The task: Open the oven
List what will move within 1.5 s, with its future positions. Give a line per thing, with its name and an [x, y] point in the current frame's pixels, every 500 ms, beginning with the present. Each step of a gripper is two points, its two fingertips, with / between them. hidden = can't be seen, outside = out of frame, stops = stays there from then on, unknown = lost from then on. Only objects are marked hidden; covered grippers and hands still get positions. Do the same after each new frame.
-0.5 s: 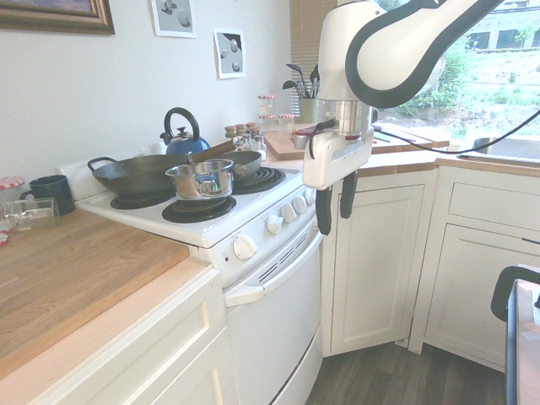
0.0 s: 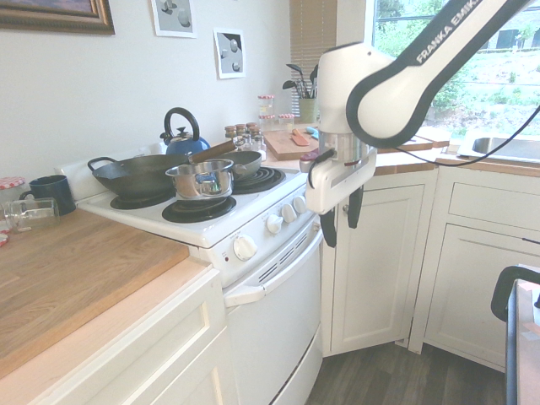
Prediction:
robot gripper: [332, 247]/[353, 228] [300, 270]/[321, 253] [282, 272]/[303, 256] [292, 274]/[310, 258]

